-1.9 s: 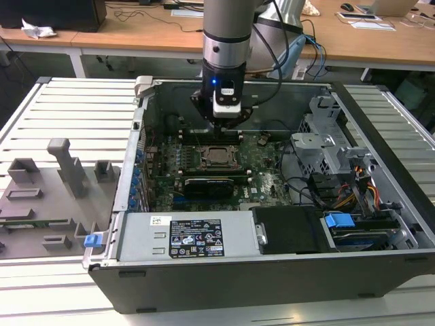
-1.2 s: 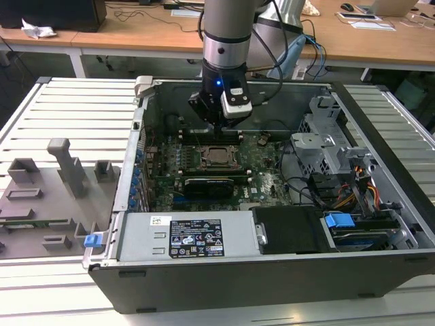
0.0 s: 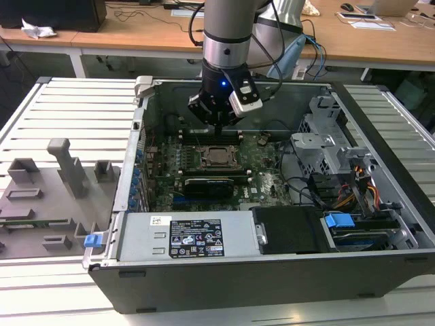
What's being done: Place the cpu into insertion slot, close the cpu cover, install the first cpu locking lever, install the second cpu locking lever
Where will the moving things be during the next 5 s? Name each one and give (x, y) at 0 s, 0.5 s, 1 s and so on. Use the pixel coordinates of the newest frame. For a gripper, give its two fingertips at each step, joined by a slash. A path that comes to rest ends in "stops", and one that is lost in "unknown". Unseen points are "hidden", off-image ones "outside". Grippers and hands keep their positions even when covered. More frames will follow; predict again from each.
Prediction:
gripper: (216, 144)/(216, 144) (216, 144)/(216, 144) (216, 144)/(215, 144) (212, 144)/(211, 144) (209, 144)/(208, 144) (200, 144)/(200, 144) (193, 144)/(193, 144) (187, 144)/(187, 144) (186, 141)/(185, 141) (185, 138)/(185, 138) (189, 137)/(189, 137)

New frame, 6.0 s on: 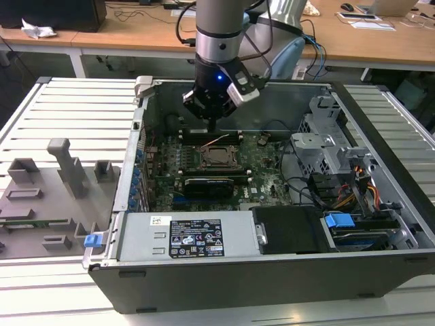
gripper: (210, 137)/(209, 137) (211, 135)/(211, 135) (212, 136)/(212, 136) (213, 139)/(213, 139) (215, 141)/(215, 141) (216, 142)/(216, 142) (218, 142)/(217, 142) (221, 143)/(220, 143) (221, 144)/(221, 144) stops

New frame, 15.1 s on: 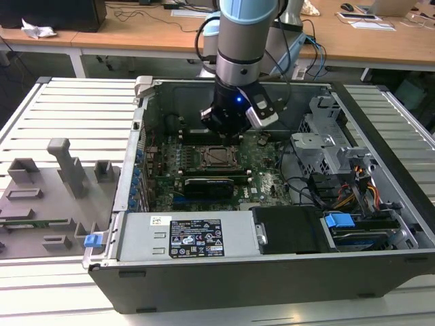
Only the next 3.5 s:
gripper: (226, 151)/(226, 151) (226, 149)/(226, 149) (227, 155)/(227, 155) (227, 160)/(227, 160) (228, 165)/(228, 165) (222, 167)/(222, 167) (212, 168)/(212, 168) (210, 170)/(209, 171)

